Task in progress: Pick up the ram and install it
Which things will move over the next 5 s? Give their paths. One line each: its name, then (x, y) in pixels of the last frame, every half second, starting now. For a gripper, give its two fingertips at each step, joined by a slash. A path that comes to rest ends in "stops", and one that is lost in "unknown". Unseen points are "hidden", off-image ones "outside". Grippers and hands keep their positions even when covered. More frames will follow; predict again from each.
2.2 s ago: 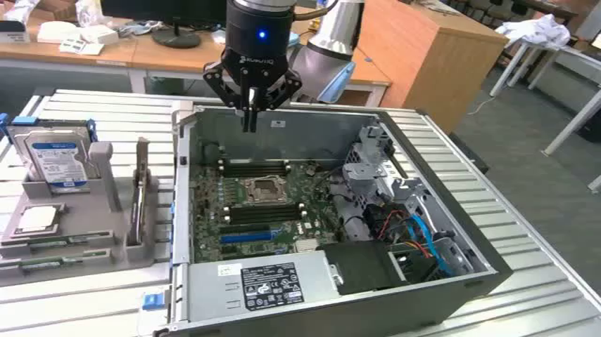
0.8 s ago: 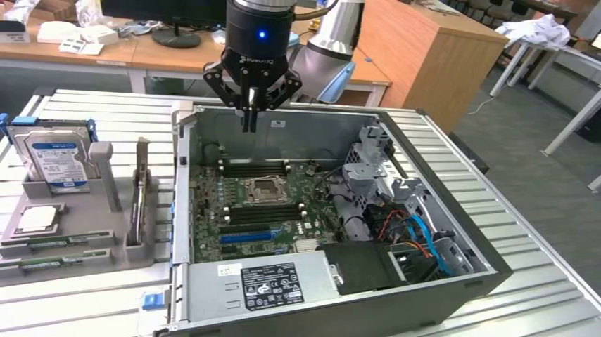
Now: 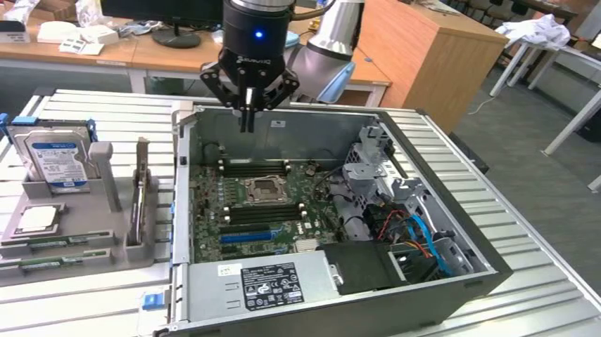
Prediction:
black two-finger gripper: (242, 132)/(251, 132) (227, 132)/(236, 132) (211, 132)/(220, 132) (194, 132)/(203, 132) (176, 132)/(186, 132) (159, 132)/(168, 132) (138, 132)/(148, 132) (117, 132)/(127, 132) (96, 132)/(108, 132) (76, 132)/(88, 132) (55, 132)/(68, 132)

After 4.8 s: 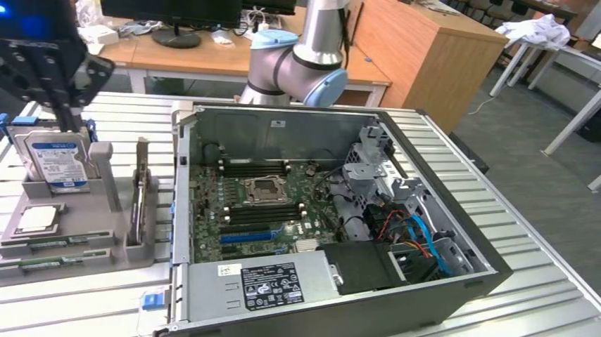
black two-finger gripper: (64, 132)/(76, 132) (47, 132)/(60, 132) (37, 132)/(50, 132) (37, 132)/(50, 132) (37, 132)/(50, 132) (37, 132)/(50, 132) (37, 133)/(50, 133) (38, 135)/(51, 134) (39, 139)/(52, 137) (41, 143)/(54, 141) (43, 147)/(56, 144)

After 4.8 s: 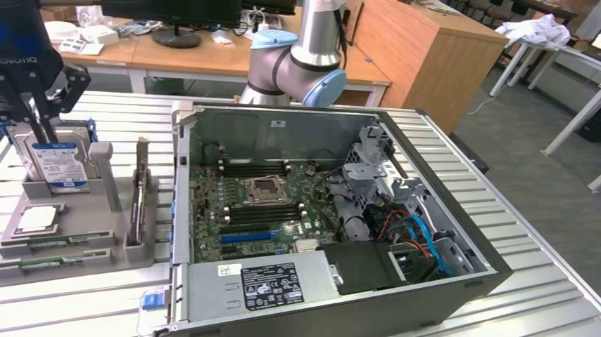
black two-finger gripper: (42, 146)/(55, 143) (44, 150)/(57, 146) (46, 154)/(58, 150) (48, 158)/(59, 154) (50, 162)/(60, 157) (52, 167)/(61, 161) (53, 171)/(64, 164) (52, 176)/(66, 166) (52, 181)/(69, 167) (52, 185)/(70, 169) (53, 190)/(69, 172)

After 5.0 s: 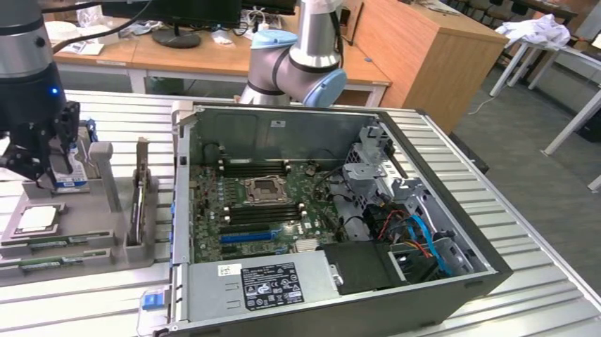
black two-finger gripper: (53, 190)/(69, 172) (53, 193)/(67, 175) (54, 196)/(66, 178) (54, 199)/(65, 182) (53, 205)/(62, 187) (49, 215)/(57, 197) (43, 226)/(52, 206) (38, 235)/(48, 214) (38, 237)/(48, 217) (39, 242)/(49, 221) (41, 247)/(50, 226)

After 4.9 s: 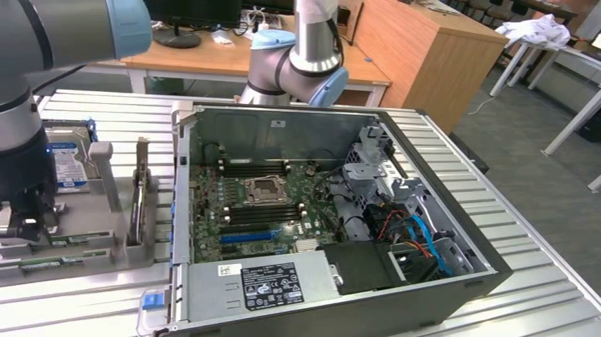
black two-finger gripper: (40, 246)/(50, 225) (42, 251)/(51, 230) (44, 257)/(53, 235) (46, 262)/(54, 241) (48, 268)/(56, 246) (49, 272)/(58, 250) (50, 273)/(59, 251) stops

